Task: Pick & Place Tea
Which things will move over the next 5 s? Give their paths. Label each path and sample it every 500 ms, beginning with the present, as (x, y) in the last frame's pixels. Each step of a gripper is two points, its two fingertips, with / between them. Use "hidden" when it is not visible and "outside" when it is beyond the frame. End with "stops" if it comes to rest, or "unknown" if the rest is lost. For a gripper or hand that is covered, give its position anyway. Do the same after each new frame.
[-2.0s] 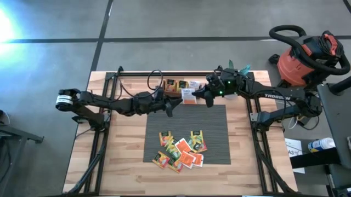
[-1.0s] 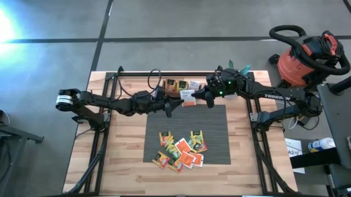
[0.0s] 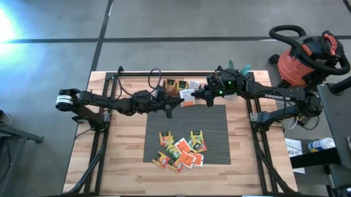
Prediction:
white and orange Tazo tea packet: (188, 97) (188, 105) (199, 113) (200, 112) (199, 108) (197, 100) (196, 91) (195, 85) (196, 85) stops
robot's left gripper: (184, 99)/(184, 99) (185, 105)/(185, 105) (195, 113)/(195, 113) (197, 113)/(197, 113) (194, 109)/(195, 110) (188, 107)/(190, 110) (187, 109)/(189, 112) (186, 111)/(189, 113) (185, 113)/(188, 115) (185, 114)/(187, 117) (170, 120)/(173, 122)
robot's right gripper: (192, 94)/(192, 94) (193, 101)/(193, 98) (199, 109)/(199, 105) (201, 110)/(201, 109) (200, 106)/(200, 106) (196, 95)/(196, 95) (195, 87)/(195, 87) (195, 88)/(195, 88) (197, 88)/(197, 88) (198, 85)/(199, 83) (196, 84)/(197, 82)

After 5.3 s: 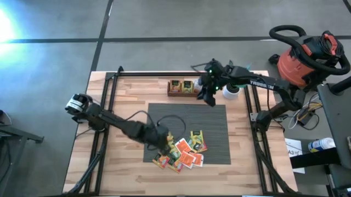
robot's left gripper: (165, 140)/(168, 143) (158, 144)/(161, 147) (159, 144)/(161, 147) (159, 144)/(161, 147) (159, 144)/(161, 147) (159, 144)/(161, 147) (159, 144)/(161, 147) (159, 144)/(161, 147) (159, 144)/(161, 147) (159, 145)/(162, 147) (165, 147)/(169, 147)
robot's right gripper: (197, 99)/(197, 97) (192, 112)/(192, 110) (193, 113)/(193, 111) (192, 112)/(192, 110) (191, 113)/(191, 112) (191, 114)/(191, 112) (191, 113)/(191, 112) (191, 114)/(191, 112) (191, 120)/(191, 118) (190, 119)/(189, 117) (194, 123)/(194, 121)

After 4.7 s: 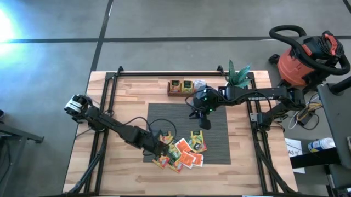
robot's left gripper: (160, 145)/(163, 147) (178, 141)/(181, 141) (178, 124)/(179, 126) (171, 115)/(172, 118) (171, 110)/(173, 113) (172, 105)/(174, 107) (171, 102)/(173, 105) (171, 108)/(173, 110) (169, 121)/(170, 124) (170, 130)/(171, 133) (178, 144)/(179, 147)
robot's right gripper: (190, 119)/(189, 117) (198, 128)/(197, 126) (189, 125)/(189, 124) (186, 125)/(187, 123) (185, 114)/(186, 113) (185, 111)/(185, 109) (185, 109)/(185, 108) (186, 116)/(186, 114) (190, 133)/(191, 131) (199, 151)/(201, 149) (202, 159)/(203, 157)

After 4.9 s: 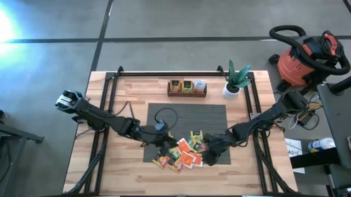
white and orange Tazo tea packet: (186, 160) (186, 160) (186, 160) (186, 160) (186, 160) (185, 160) (184, 158) (181, 148) (178, 139) (176, 131) (173, 127)
robot's left gripper: (177, 142)/(178, 145) (181, 150)/(183, 152) (185, 157)/(187, 160) (178, 162)/(180, 165) (180, 160)/(181, 164) (182, 159)/(183, 164) (181, 160)/(182, 164) (181, 160)/(182, 164) (179, 154)/(180, 159) (174, 142)/(175, 147) (171, 134)/(173, 138)
robot's right gripper: (202, 160)/(204, 158) (202, 160)/(203, 158) (203, 163)/(205, 161) (195, 167)/(197, 166) (190, 167)/(193, 166) (192, 164)/(195, 163) (188, 161)/(191, 160) (187, 162)/(189, 161) (187, 155)/(187, 155) (176, 133)/(176, 133) (175, 128)/(175, 128)

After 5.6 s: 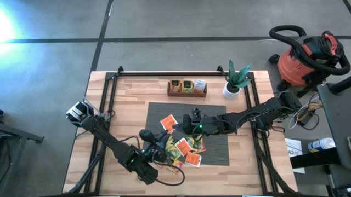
white and orange Tazo tea packet: (169, 123) (169, 123) (169, 126) (171, 129) (176, 136) (181, 142) (185, 141) (186, 142) (188, 140) (190, 137) (192, 130)
robot's left gripper: (168, 130)/(170, 133) (166, 128)/(168, 131) (168, 129)/(170, 133) (170, 130)/(170, 130) (171, 140)/(171, 140) (177, 147)/(177, 147) (183, 141)/(183, 141) (182, 144)/(182, 144) (187, 143)/(187, 143) (188, 142)/(188, 142) (187, 135)/(188, 137)
robot's right gripper: (173, 126)/(173, 126) (172, 127)/(172, 127) (173, 129)/(173, 129) (174, 132)/(174, 131) (184, 136)/(186, 132) (192, 144)/(192, 141) (193, 143)/(193, 139) (193, 144)/(193, 137) (193, 143)/(193, 137) (193, 138)/(193, 137) (192, 133)/(192, 133)

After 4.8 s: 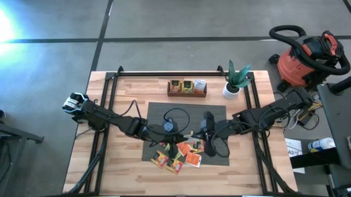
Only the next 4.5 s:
white and orange Tazo tea packet: (191, 136) (193, 120) (196, 102) (199, 84) stops
robot's left gripper: (188, 138)/(188, 138) (181, 124)/(184, 130) (179, 106)/(183, 110) (178, 92)/(182, 95) (176, 88)/(181, 92) (175, 86)/(179, 90) (170, 89)/(175, 93) (170, 96)/(174, 100) (170, 109)/(174, 112) (171, 129)/(175, 132)
robot's right gripper: (192, 136)/(192, 136) (190, 122)/(190, 122) (197, 88)/(197, 88) (201, 85)/(201, 85) (199, 87)/(199, 87) (200, 85)/(201, 85) (202, 77)/(204, 75) (201, 85)/(202, 83) (197, 111)/(197, 109) (195, 134)/(195, 132)

